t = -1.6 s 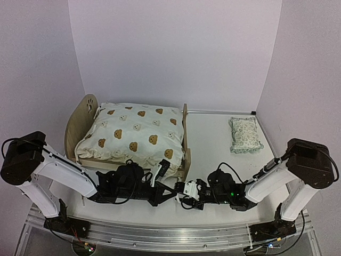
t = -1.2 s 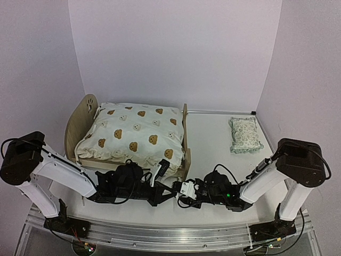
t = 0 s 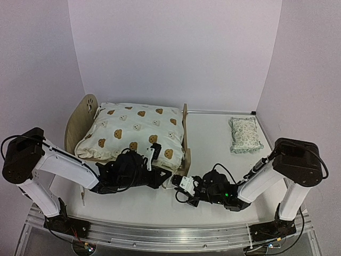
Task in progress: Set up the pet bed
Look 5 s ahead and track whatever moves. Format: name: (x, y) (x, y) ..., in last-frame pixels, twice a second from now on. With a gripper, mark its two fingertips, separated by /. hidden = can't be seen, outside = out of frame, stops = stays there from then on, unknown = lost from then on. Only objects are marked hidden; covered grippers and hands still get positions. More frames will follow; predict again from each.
robot's left gripper: (169, 173)/(171, 174) (157, 167)/(174, 171) (142, 167)/(153, 169) (146, 183)/(154, 185) (166, 187)/(169, 188) (169, 180)/(173, 181) (160, 184)/(165, 185) (158, 187)/(166, 190) (161, 174)/(170, 178) (162, 172)/(169, 176) (165, 176)/(172, 180)
robot's right gripper: (176, 187)/(176, 187) (176, 186)/(177, 186) (177, 184)/(177, 184) (177, 177)/(177, 177) (174, 186)/(175, 186) (171, 190)/(172, 189) (171, 189)/(172, 189) (167, 187)/(167, 187) (173, 187)/(173, 187) (179, 199)/(179, 198) (179, 200)/(179, 200)

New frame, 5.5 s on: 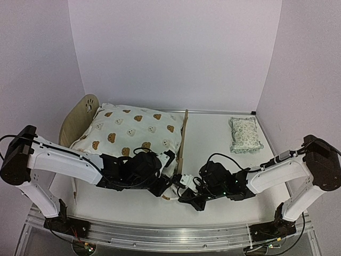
robot's left gripper: (166, 180)/(172, 184) (171, 185)/(175, 188) (174, 189)/(177, 191) (168, 190)/(176, 195) (145, 186)/(157, 193) (143, 194)/(155, 208) (155, 184)/(167, 197) (159, 184)/(168, 193) (165, 185)/(172, 191) (168, 187)/(168, 187) (167, 187)/(167, 188)
robot's right gripper: (179, 200)/(179, 199) (180, 200)/(180, 200) (180, 200)/(180, 200) (180, 200)/(180, 200) (178, 199)/(179, 198) (174, 194)/(174, 194) (174, 195)/(175, 195) (174, 197)/(174, 197) (173, 197)/(173, 197) (171, 201)/(176, 195) (178, 210)/(184, 203)

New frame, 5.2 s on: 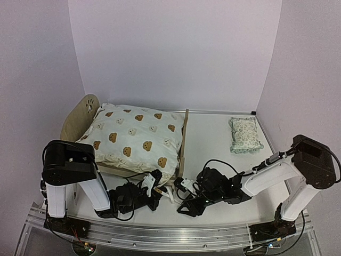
robot's left gripper: (167, 188)/(167, 188) (168, 189)/(168, 189) (168, 189)/(168, 189) (167, 190)/(168, 190) (156, 192)/(156, 193) (142, 193)/(142, 194) (134, 182)/(134, 182) (133, 180)/(141, 183) (128, 175)/(146, 182) (120, 175)/(139, 181) (113, 172)/(132, 177)
robot's right gripper: (178, 211)/(183, 204) (179, 207)/(184, 200) (180, 205)/(186, 196) (181, 199)/(181, 199) (190, 185)/(190, 184) (210, 176)/(210, 176) (219, 175)/(219, 175) (207, 191)/(214, 187) (206, 155)/(225, 151) (231, 125)/(249, 125) (239, 137)/(247, 137)

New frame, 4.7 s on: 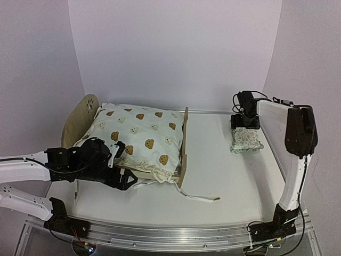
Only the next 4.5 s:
small green floral pillow: (246, 135) (238, 126) (209, 109) (160, 95) (123, 111) (115, 116) (115, 117) (114, 117) (111, 116) (107, 117)
robot's left gripper: (118, 174)/(136, 180) (113, 170)/(131, 176) (100, 151)/(120, 156) (92, 148)/(111, 153) (90, 149)/(110, 153) (87, 143)/(109, 145) (102, 124)/(125, 126) (105, 121)/(121, 122) (103, 118)/(109, 120) (85, 115)/(93, 119)
robot's right gripper: (235, 127)/(252, 127) (242, 137)/(243, 137) (212, 100)/(212, 100) (153, 96)/(154, 96) (119, 111)/(120, 112) (120, 112)/(127, 121) (142, 96)/(150, 105) (171, 128)/(181, 130) (179, 137)/(189, 138) (181, 145)/(191, 146)

